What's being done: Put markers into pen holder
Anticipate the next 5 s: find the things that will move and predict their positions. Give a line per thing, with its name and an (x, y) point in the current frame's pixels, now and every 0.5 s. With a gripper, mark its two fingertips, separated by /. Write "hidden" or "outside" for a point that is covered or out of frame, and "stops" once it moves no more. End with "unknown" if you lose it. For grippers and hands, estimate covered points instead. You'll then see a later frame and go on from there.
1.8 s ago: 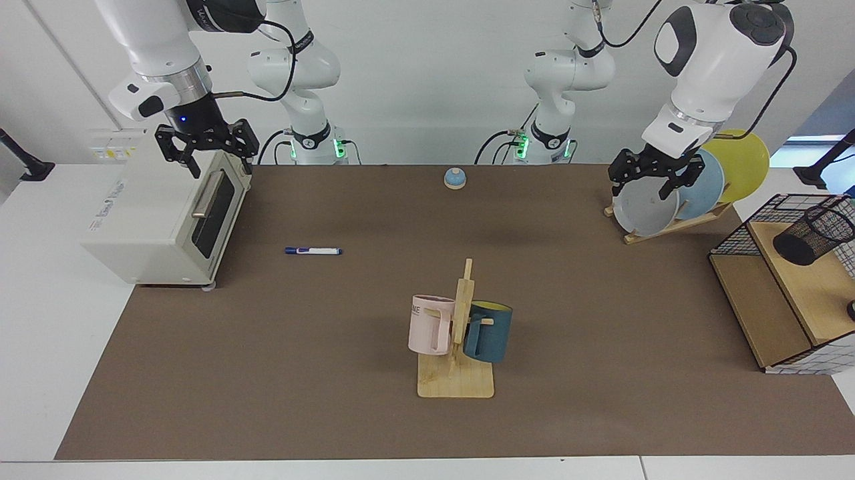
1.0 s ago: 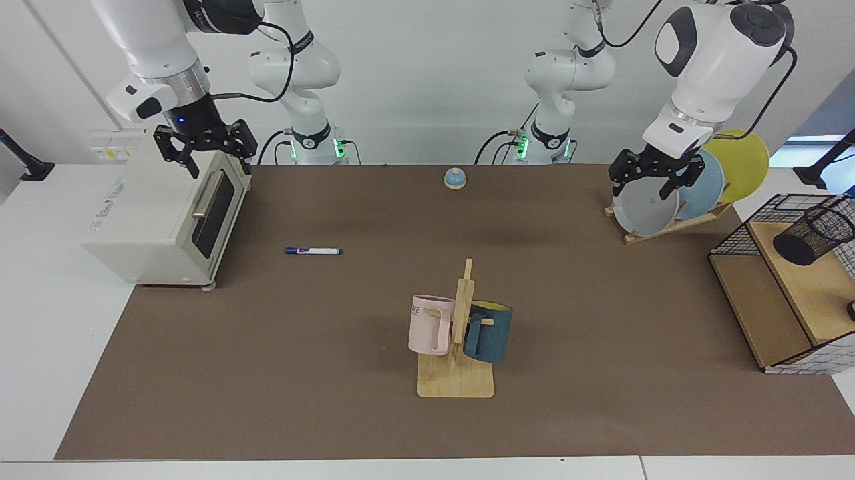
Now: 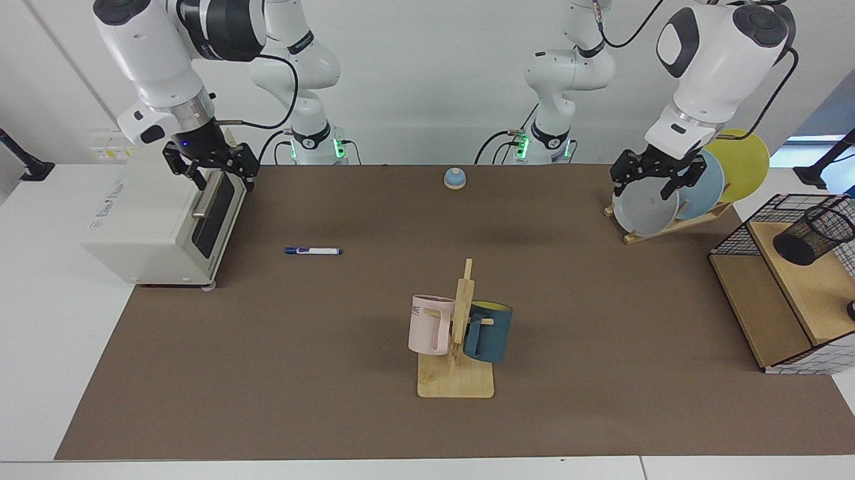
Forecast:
white marker with blue cap: (313, 251) (313, 251) (313, 251) (313, 251) (313, 251) (313, 251) (312, 252) (332, 253) (361, 251) (441, 236) (481, 220)
left gripper: (202, 188)/(252, 188) (256, 232)/(280, 231) (285, 262)/(292, 256) (278, 266)/(285, 252) (282, 268)/(287, 251) (286, 265)/(291, 252) (289, 259)/(292, 252) (309, 259)/(311, 253) (337, 257)/(339, 251) (415, 243)/(418, 236) (454, 225)/(457, 219)
right gripper: (617, 195)/(665, 199) (612, 202)/(659, 206) (609, 207)/(655, 211) (609, 207)/(655, 211) (609, 207)/(655, 211) (609, 207)/(655, 211) (609, 207)/(655, 211) (611, 203)/(656, 214) (612, 200)/(657, 217) (584, 193)/(613, 226) (542, 203)/(553, 236)

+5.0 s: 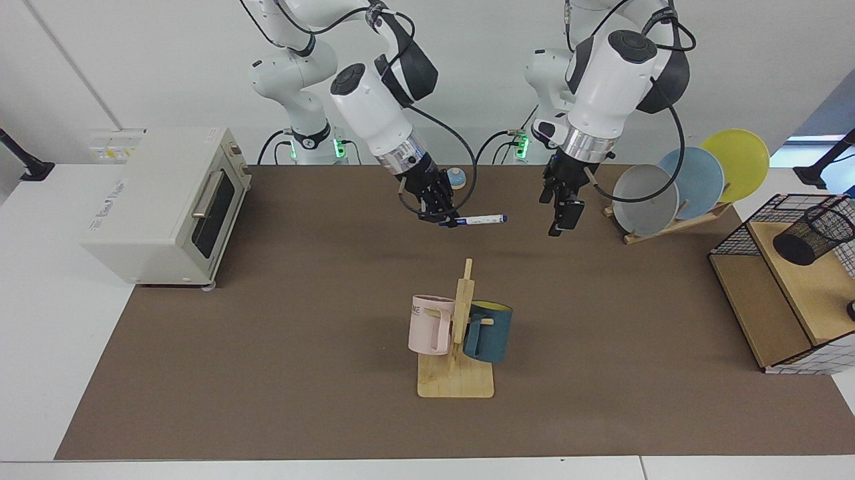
white marker with blue cap: (481, 220) (487, 212) (491, 206) (489, 205) (488, 204) (508, 215) (553, 229) (639, 233) (758, 220) (840, 211) (851, 216)
left gripper: (454, 225)/(457, 219) (461, 220)/(464, 213) (466, 216)/(469, 209) (465, 215)/(468, 208) (463, 216)/(467, 208) (444, 226)/(447, 217) (410, 232)/(414, 226) (351, 232)/(356, 224) (272, 212)/(300, 208) (224, 192)/(274, 194) (223, 188)/(274, 191)
right gripper: (542, 203)/(553, 236) (532, 205)/(539, 238) (520, 205)/(524, 236) (505, 200)/(508, 221) (501, 199)/(503, 211) (527, 206)/(529, 215) (577, 216)/(580, 224) (662, 216)/(667, 223) outside outside outside

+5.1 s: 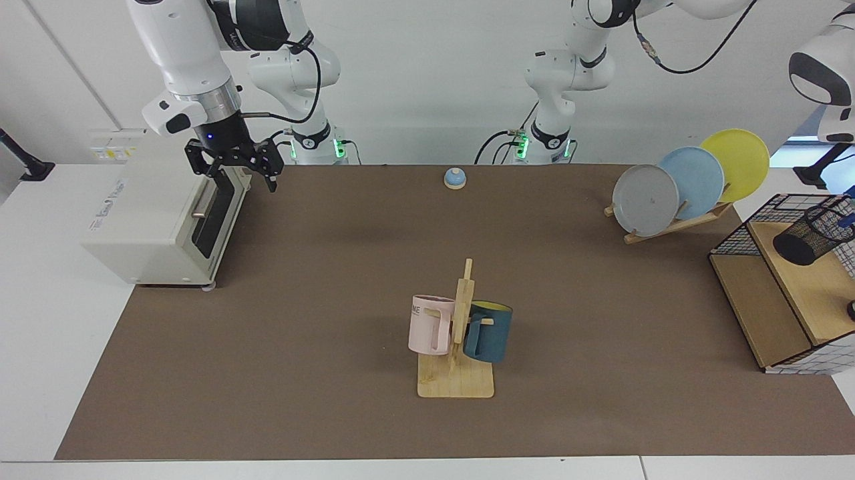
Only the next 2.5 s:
white marker with blue cap: (851, 216) (829, 226) (824, 232) stops
right gripper: outside (842, 218)/(851, 225) (777, 263)/(820, 249) (690, 249)/(738, 264) (647, 218)/(699, 233) (636, 197)/(686, 202)

